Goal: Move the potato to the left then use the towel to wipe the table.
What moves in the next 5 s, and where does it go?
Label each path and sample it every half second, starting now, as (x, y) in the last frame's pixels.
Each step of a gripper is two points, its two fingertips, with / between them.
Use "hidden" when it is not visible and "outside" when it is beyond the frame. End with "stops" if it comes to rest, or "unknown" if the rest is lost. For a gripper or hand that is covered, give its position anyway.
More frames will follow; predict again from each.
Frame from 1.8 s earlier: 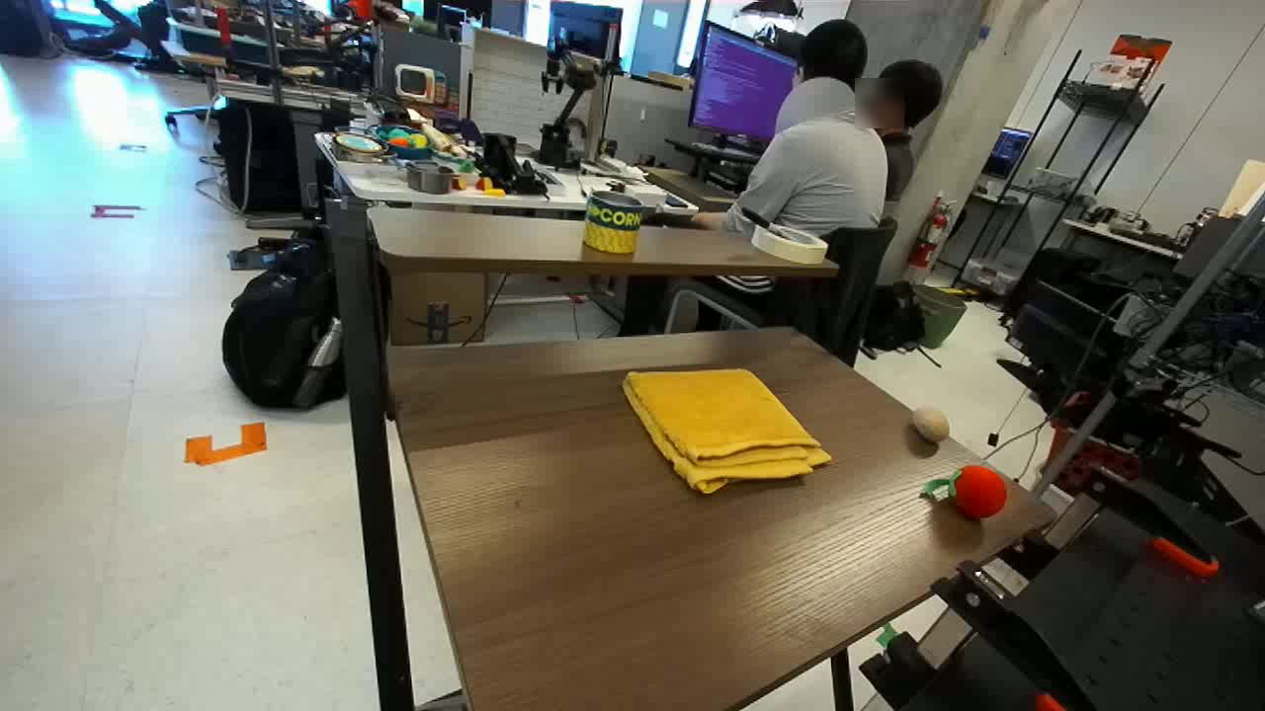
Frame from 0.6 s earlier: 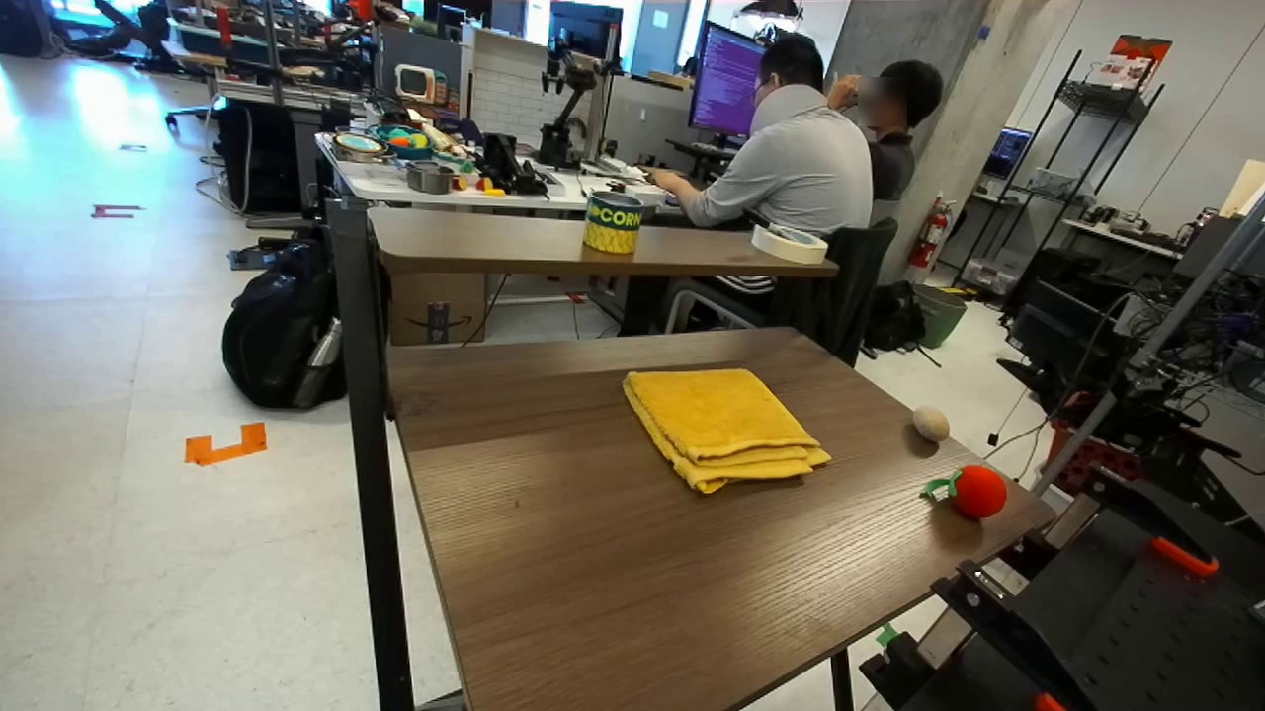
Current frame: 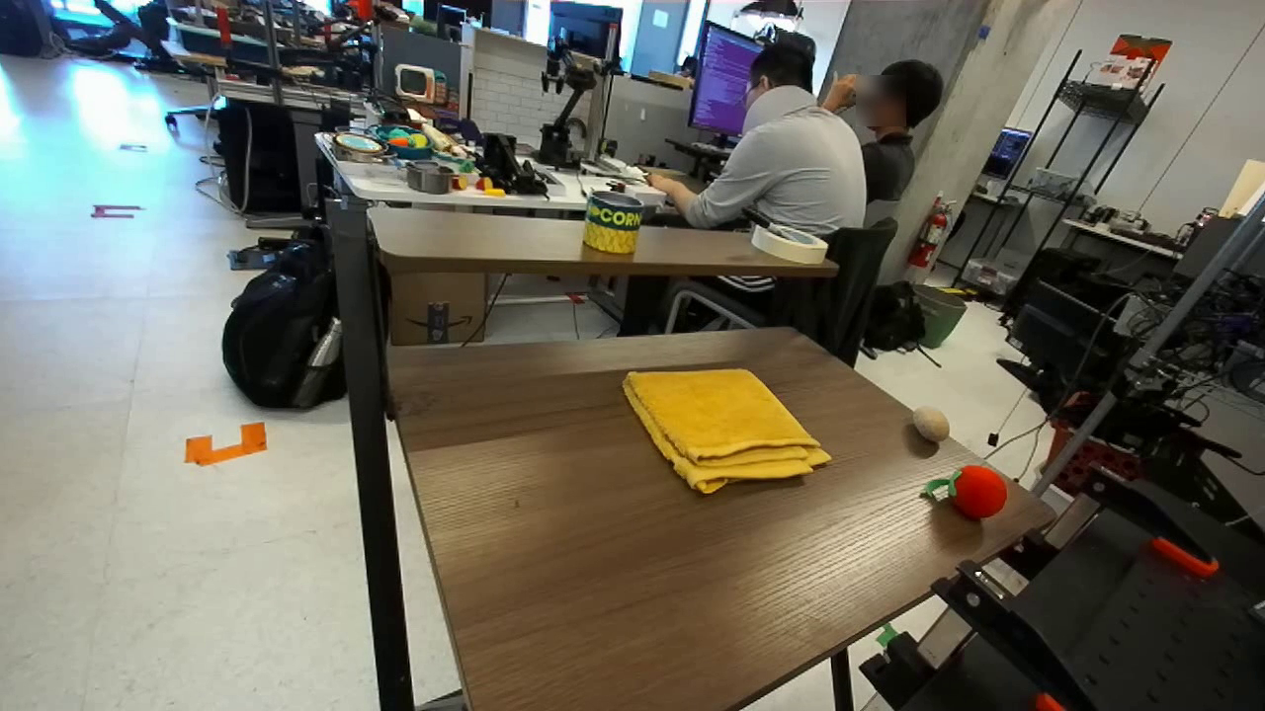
gripper: outside outside outside outside (1211, 310)/(1133, 289) (1184, 326)/(1107, 305) (1151, 331)/(1073, 312) (1030, 345)/(962, 328) (984, 377)/(919, 363) (982, 382)/(918, 369) (969, 410)/(906, 397)

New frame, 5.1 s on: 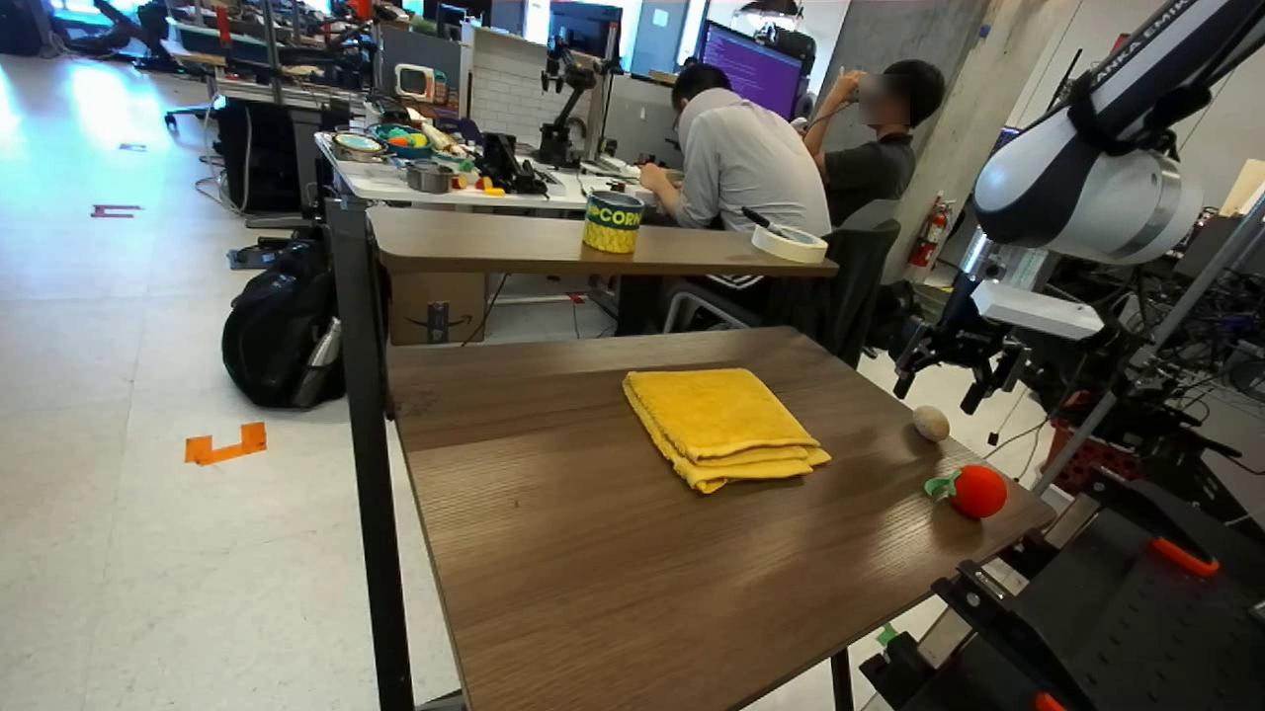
beige potato: (929, 423) (929, 423) (929, 423) (915, 417) (829, 332) (777, 273) (744, 309) (690, 348) (687, 356) (677, 357) (613, 372)
gripper: (966, 411)/(904, 398) (949, 414)/(888, 400) (945, 425)/(893, 413) (926, 436)/(907, 431) (849, 356)/(837, 353) (767, 292)/(755, 287) (759, 319)/(746, 316) (691, 364)/(679, 365) (692, 368)/(680, 369) (691, 365)/(652, 365) (605, 350)/(582, 350)

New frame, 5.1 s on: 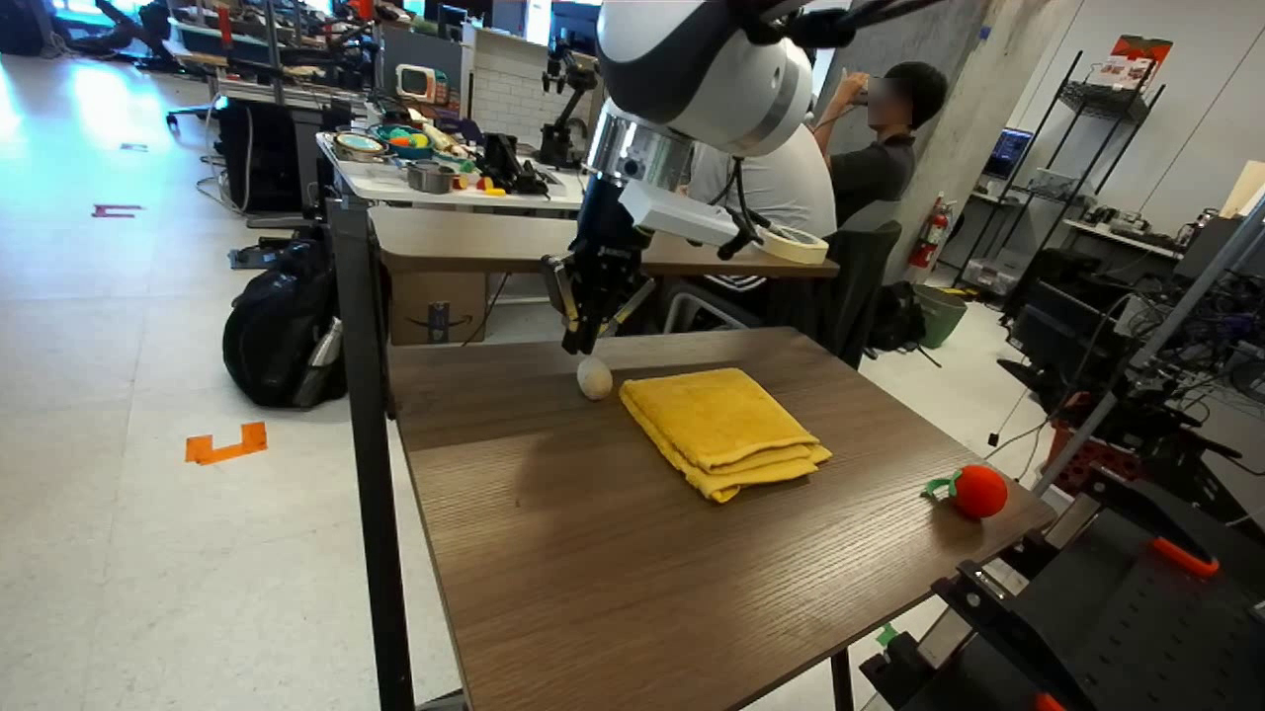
beige potato: (593, 377) (565, 377) (567, 377) (577, 377) stops
folded yellow towel: (721, 429) (721, 429) (721, 429) (721, 429) (721, 429) (721, 429) (721, 429) (750, 436) (761, 438) (779, 433) (785, 434)
gripper: (587, 351)/(574, 351) (587, 359)/(575, 360) (605, 353)/(570, 354) (662, 334)/(597, 336) (667, 336)/(602, 338) (667, 336)/(602, 338) (668, 338)/(604, 340) (721, 410)/(663, 414) (737, 421)/(681, 423) (762, 399)/(706, 400) (798, 414)/(743, 415)

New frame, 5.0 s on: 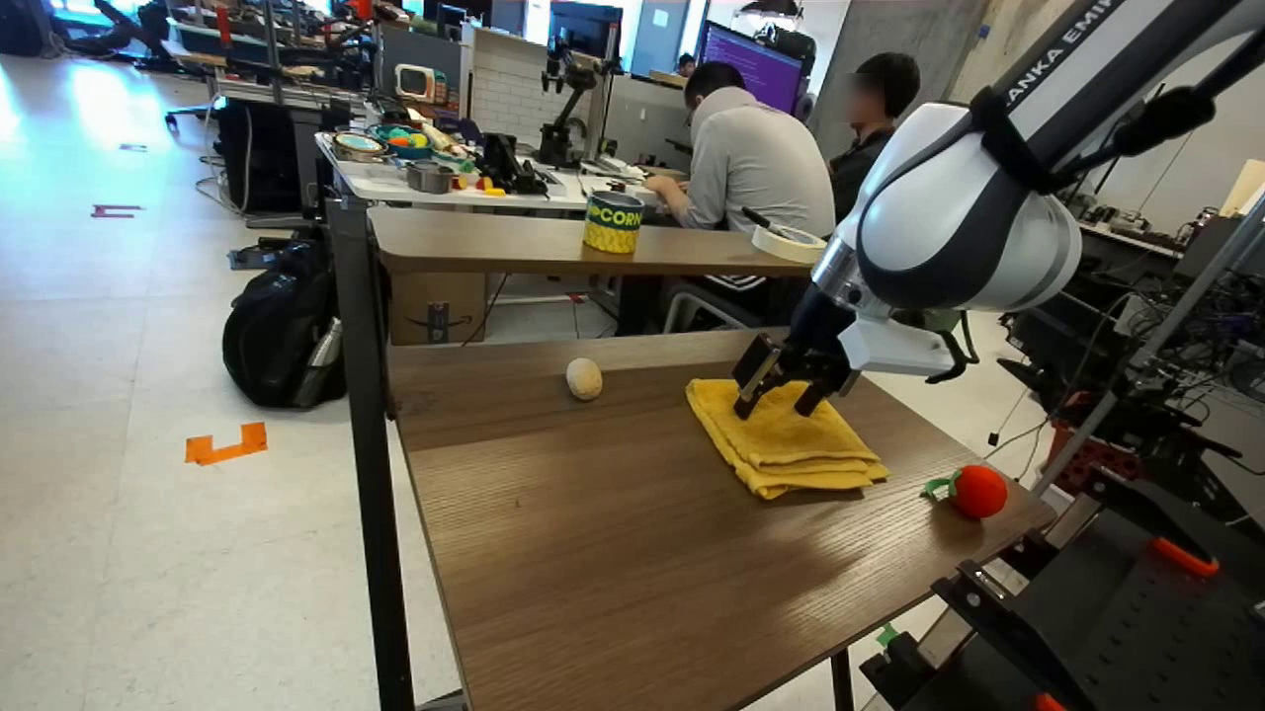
folded yellow towel: (785, 434) (787, 431) (842, 407) (824, 379) (727, 375) (803, 407) (919, 449) (901, 462) (778, 490) (632, 529) (632, 525)
red plush tomato: (974, 490) (974, 490) (974, 490) (974, 490) (974, 490) (974, 490) (1025, 500) (1022, 506) (994, 537) hidden hidden
gripper: (798, 414)/(743, 415) (797, 417)/(742, 417) (851, 415)/(796, 404) (845, 389)/(795, 361) (756, 384)/(704, 357) (816, 414)/(758, 402) (950, 453)/(888, 459) (922, 449)/(864, 467) (789, 460)/(732, 493) (666, 460)/(592, 501) (770, 378)/(709, 378)

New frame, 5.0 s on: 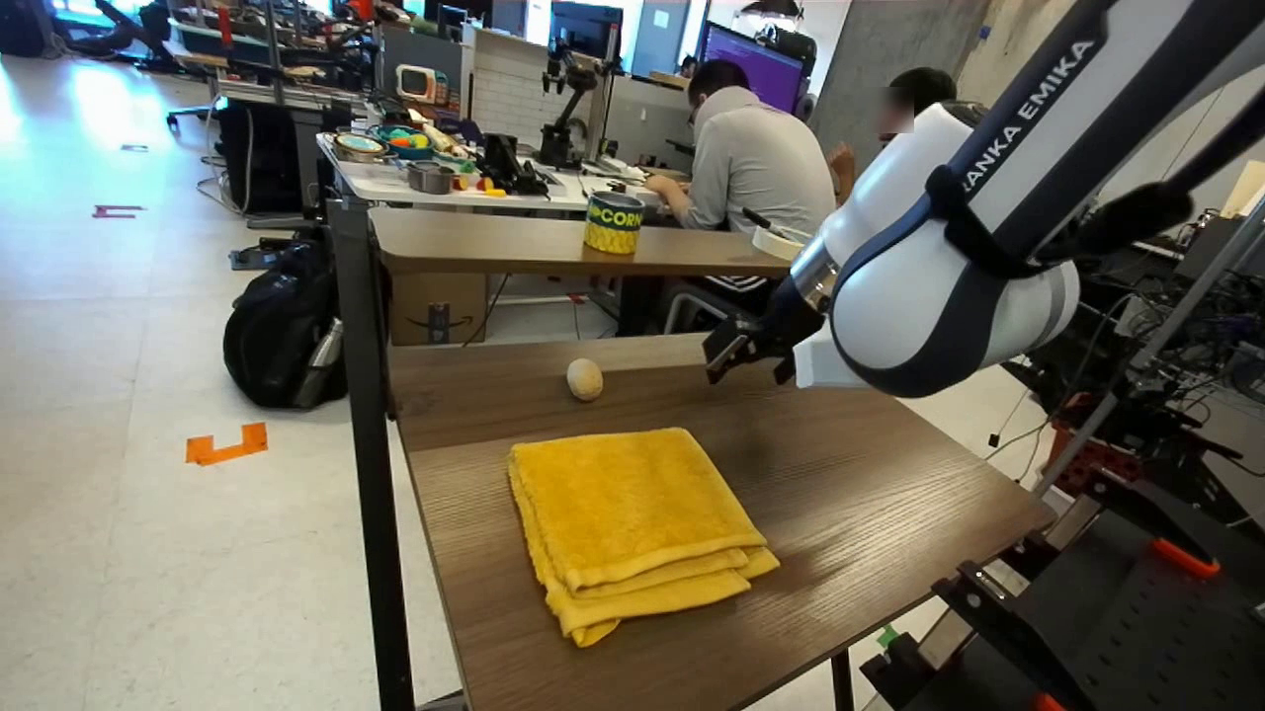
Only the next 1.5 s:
gripper: (770, 378)/(709, 378) (791, 389)/(732, 386) (791, 390)/(732, 387) (804, 354)/(745, 345)

